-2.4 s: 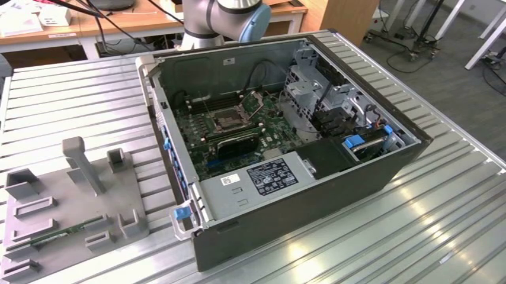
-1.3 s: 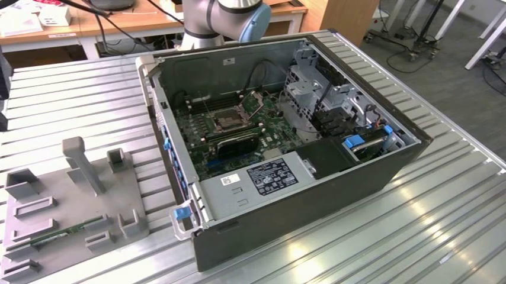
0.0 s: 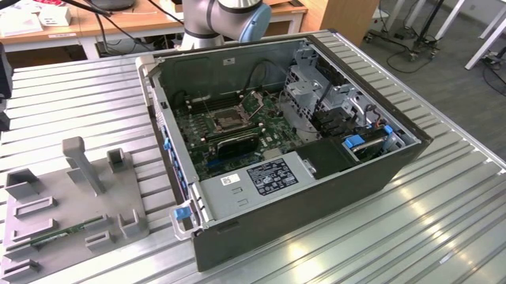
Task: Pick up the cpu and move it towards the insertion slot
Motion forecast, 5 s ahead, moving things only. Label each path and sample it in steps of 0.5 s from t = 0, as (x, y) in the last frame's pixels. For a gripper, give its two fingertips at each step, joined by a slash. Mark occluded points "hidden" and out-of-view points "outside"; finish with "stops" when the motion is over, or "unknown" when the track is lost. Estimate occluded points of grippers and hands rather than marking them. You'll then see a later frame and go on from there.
square silver CPU: hidden hidden hidden hidden (0, 129) (1, 128) (3, 127) (5, 126) (9, 125) (11, 125) (13, 124)
black two-finger gripper: (0, 140)/(5, 129) (0, 140)/(6, 129) (0, 139)/(8, 128) (0, 139)/(12, 127) (0, 138)/(16, 126) (0, 137)/(21, 125) (0, 135)/(26, 124) (0, 134)/(30, 124) (0, 133)/(35, 123) (0, 133)/(38, 123) (0, 133)/(40, 122)

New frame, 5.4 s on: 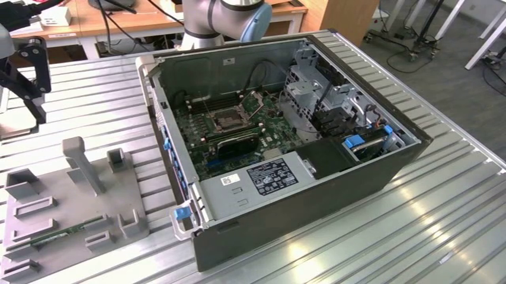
square silver CPU: (14, 124) (18, 123) (21, 123) (25, 122) (26, 121) (28, 121) (33, 120) (38, 119) (44, 118) (52, 116) (60, 115)
black two-finger gripper: (0, 133)/(41, 121) (0, 132)/(44, 121) (0, 131)/(47, 121) (1, 130)/(50, 120) (2, 130)/(51, 120) (4, 130)/(53, 119) (9, 129)/(58, 118) (15, 128)/(62, 117) (21, 127)/(68, 116) (30, 125)/(75, 115) (38, 123)/(82, 113)

